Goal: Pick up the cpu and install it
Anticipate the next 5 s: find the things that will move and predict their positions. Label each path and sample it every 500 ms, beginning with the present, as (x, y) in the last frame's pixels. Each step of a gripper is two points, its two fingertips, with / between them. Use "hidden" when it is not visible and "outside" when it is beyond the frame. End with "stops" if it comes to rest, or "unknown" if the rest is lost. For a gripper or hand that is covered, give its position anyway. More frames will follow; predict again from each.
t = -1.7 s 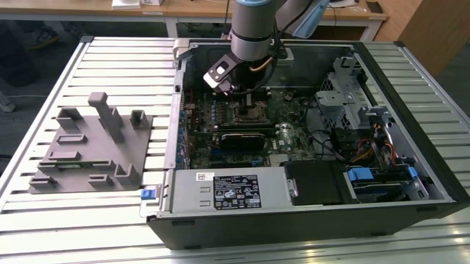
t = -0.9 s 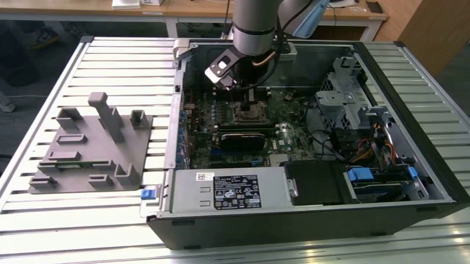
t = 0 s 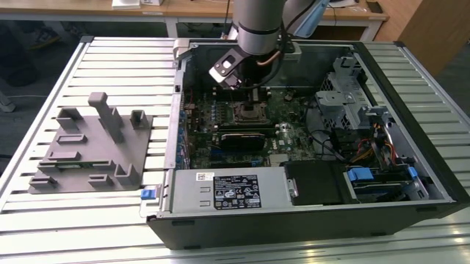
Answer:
gripper: (249, 112)/(249, 112) (250, 112)/(250, 112) (250, 112)/(250, 112) (250, 112)/(250, 112) (250, 110)/(250, 109) (251, 105)/(251, 105) (252, 100)/(252, 99) stops

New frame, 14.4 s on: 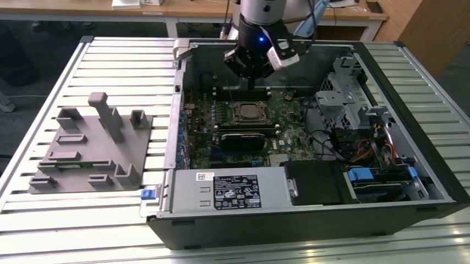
gripper: (250, 92)/(250, 92) (250, 92)/(249, 92) (249, 92)/(249, 92) (249, 92)/(249, 92) (249, 92)/(249, 92) (249, 93)/(248, 93) (248, 93)/(248, 93) (247, 93)/(247, 93) (245, 93)/(245, 93) (241, 93)/(241, 93) (239, 93)/(239, 93)

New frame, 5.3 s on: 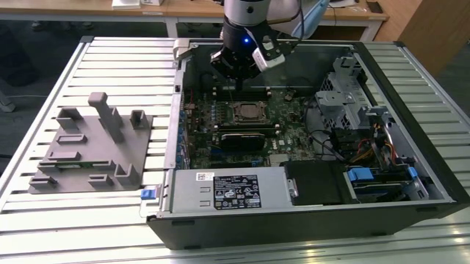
gripper: (238, 93)/(238, 93) (236, 93)/(236, 93) (233, 93)/(233, 93) (231, 94)/(231, 94) (229, 94)/(229, 94) (227, 94)/(227, 94) (226, 93)/(226, 93) (224, 92)/(224, 92) stops

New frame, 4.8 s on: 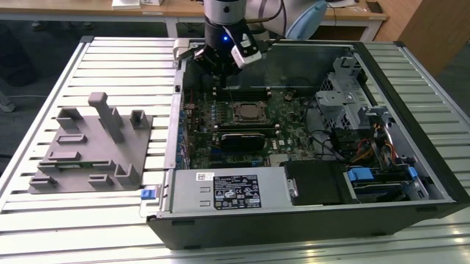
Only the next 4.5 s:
thin metal socket lever: (231, 96) (232, 95) (233, 95) (241, 96) (246, 97) stops
gripper: (223, 89)/(223, 89) (226, 89)/(226, 89) (231, 89)/(231, 89) (237, 89)/(237, 89) (237, 89)/(237, 89) (237, 89)/(237, 89) (239, 89)/(239, 89) (240, 90)/(240, 90) (242, 91)/(241, 91) (243, 92)/(243, 92)

